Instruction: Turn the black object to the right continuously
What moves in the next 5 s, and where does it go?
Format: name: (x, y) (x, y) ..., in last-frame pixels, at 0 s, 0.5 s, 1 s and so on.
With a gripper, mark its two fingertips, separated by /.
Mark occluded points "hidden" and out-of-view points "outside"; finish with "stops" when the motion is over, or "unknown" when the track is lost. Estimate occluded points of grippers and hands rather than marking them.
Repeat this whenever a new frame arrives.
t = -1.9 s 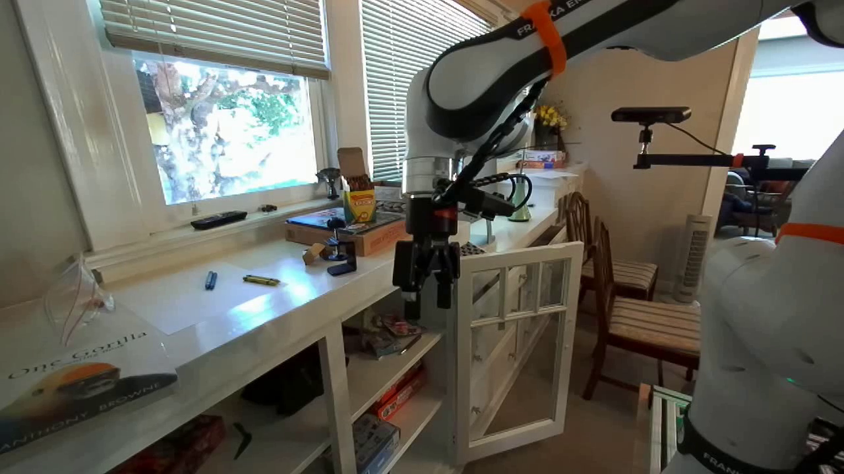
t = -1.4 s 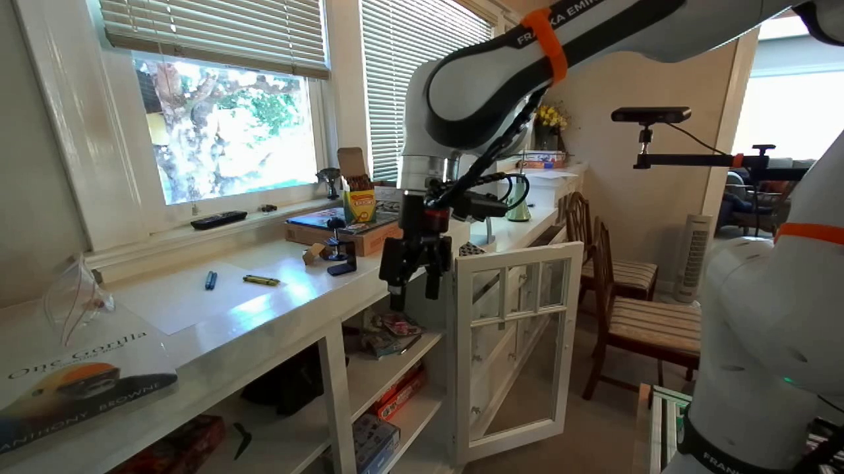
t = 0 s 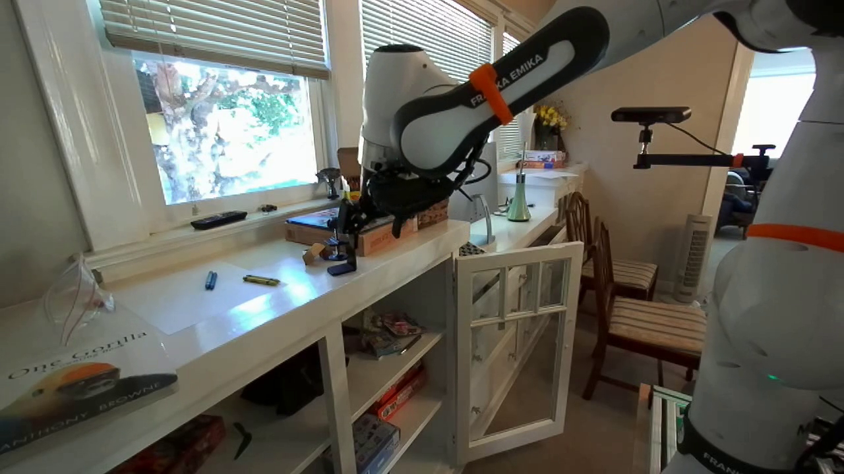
gripper: (394, 236)/(356, 247) (375, 236)/(338, 245) (371, 235)/(335, 244) (363, 220)/(333, 233) (366, 213)/(346, 229) (357, 217)/(344, 235) (341, 218)/(334, 235) (334, 221)/(331, 238) (329, 222)/(330, 241) (330, 219)/(332, 238) (331, 226)/(331, 235)

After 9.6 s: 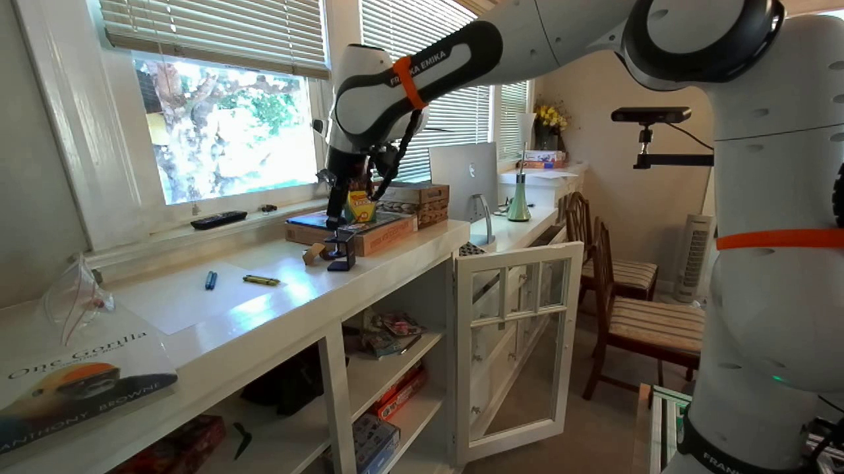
gripper: (339, 209)/(333, 229) (342, 214)/(343, 232) (339, 224)/(341, 235) (338, 228)/(340, 235) (341, 227)/(339, 235) (343, 228)/(337, 234) (344, 227)/(335, 233) (342, 229)/(332, 235) (343, 228)/(323, 242) (337, 216)/(322, 235) (329, 213)/(330, 234)

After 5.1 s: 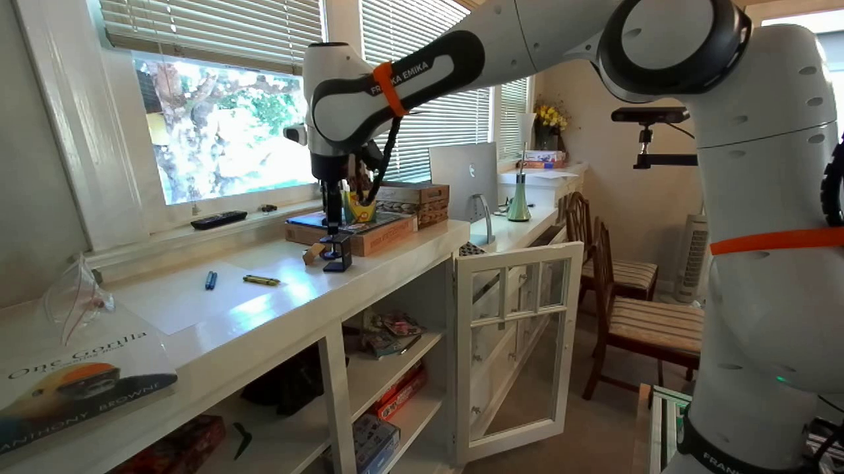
gripper: (328, 212)/(333, 233) (324, 211)/(341, 232) (322, 214)/(349, 231) (329, 221)/(348, 230) (333, 223)/(345, 229) (337, 221)/(346, 228) (343, 221)/(349, 229) (348, 221)/(352, 229) (350, 220)/(351, 229) (351, 222)/(349, 231) (351, 224)/(345, 241)

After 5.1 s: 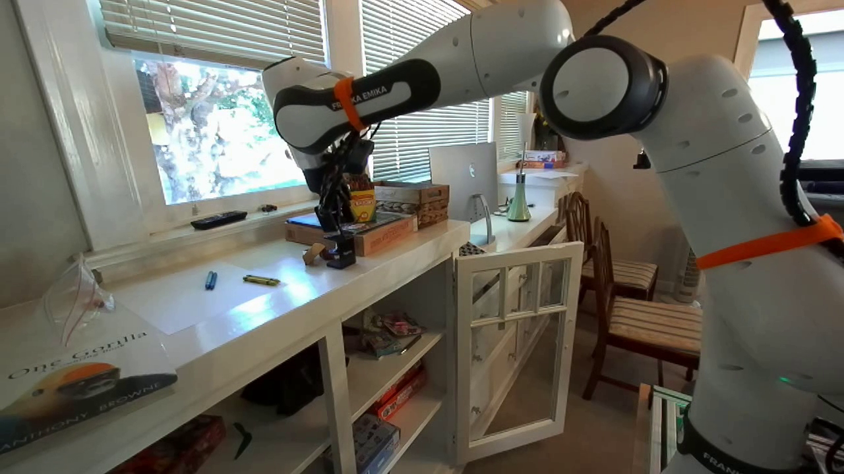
gripper: (351, 222)/(344, 241) (342, 216)/(338, 236) (328, 212)/(338, 231) (322, 213)/(344, 226) (321, 214)/(350, 222) (329, 221)/(350, 225) (334, 223)/(346, 225) (336, 221)/(347, 225) (345, 220)/(354, 226) (352, 220)/(358, 226) (353, 221)/(358, 228)

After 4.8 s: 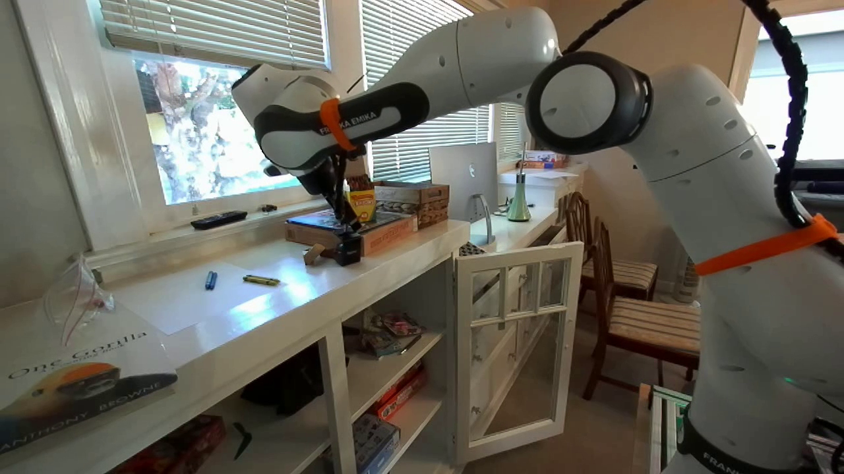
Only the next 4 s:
gripper: (352, 220)/(358, 227) (353, 222)/(357, 229) (350, 228)/(355, 243) (344, 226)/(348, 246) (335, 215)/(337, 237) (326, 199)/(319, 222) (311, 174)/(292, 196) (335, 185)/(306, 206) (354, 185)/(319, 202)

